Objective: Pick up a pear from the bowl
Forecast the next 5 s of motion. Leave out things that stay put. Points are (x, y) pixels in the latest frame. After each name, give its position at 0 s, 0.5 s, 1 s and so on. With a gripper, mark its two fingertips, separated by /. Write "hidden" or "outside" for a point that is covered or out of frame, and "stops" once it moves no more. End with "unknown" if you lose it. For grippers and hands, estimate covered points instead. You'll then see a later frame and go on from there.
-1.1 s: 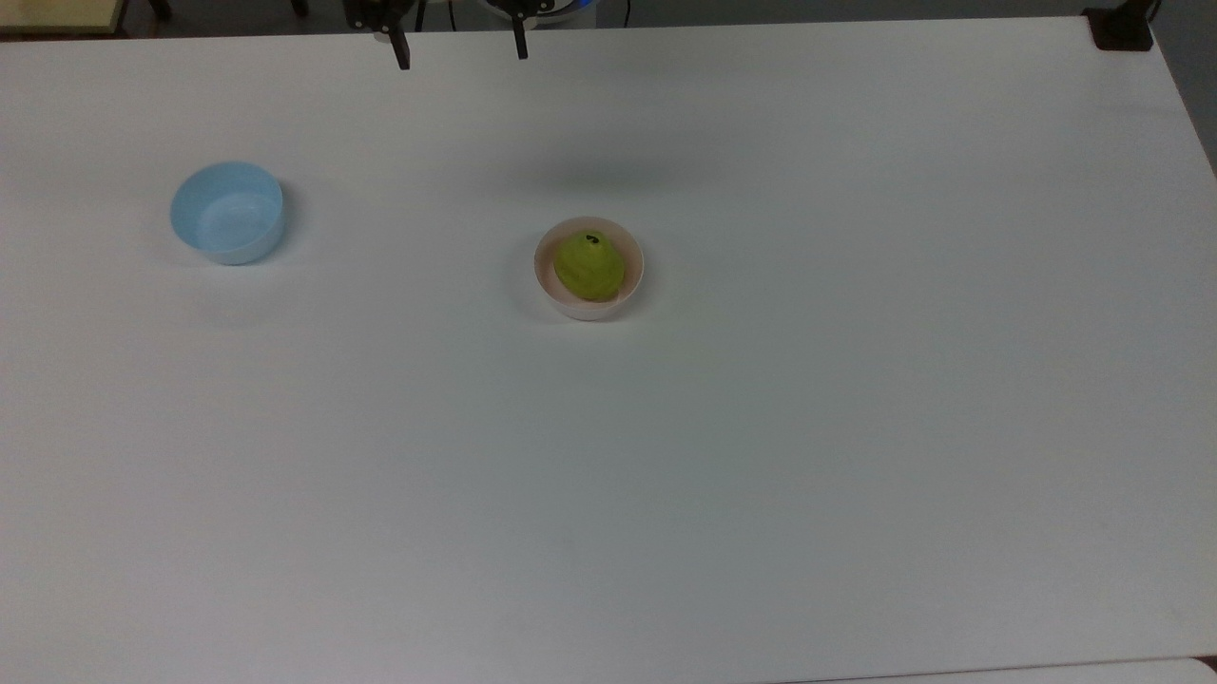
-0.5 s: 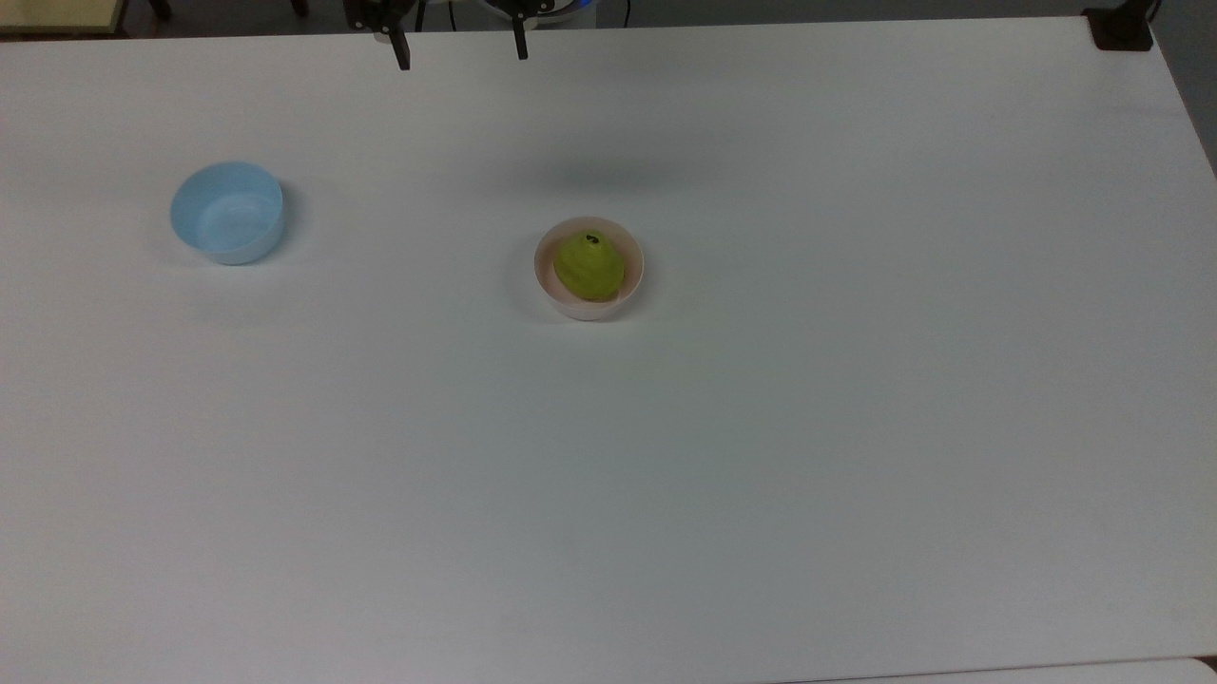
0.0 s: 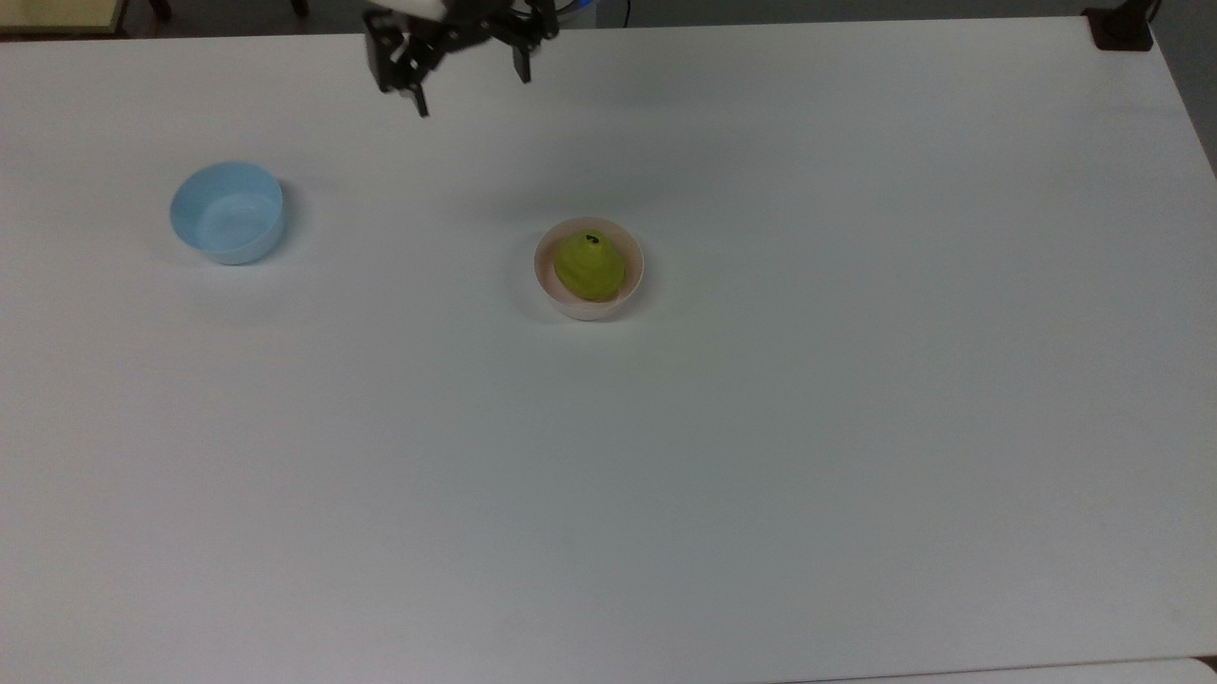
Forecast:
green pear: (590, 266) (590, 266) (590, 266) (589, 267) (585, 265) (579, 237) (516, 181) (389, 188) (329, 238) (355, 271) (368, 277)
black two-finger gripper: (424, 116)/(527, 82) (506, 207)/(592, 172) (538, 257)/(619, 227) (541, 274)/(616, 247) (552, 269)/(610, 248) (543, 241)/(608, 221) (475, 183)/(550, 170) (346, 187)/(426, 183) (290, 234)/(363, 234) (319, 266)/(386, 266) (320, 265)/(397, 264)

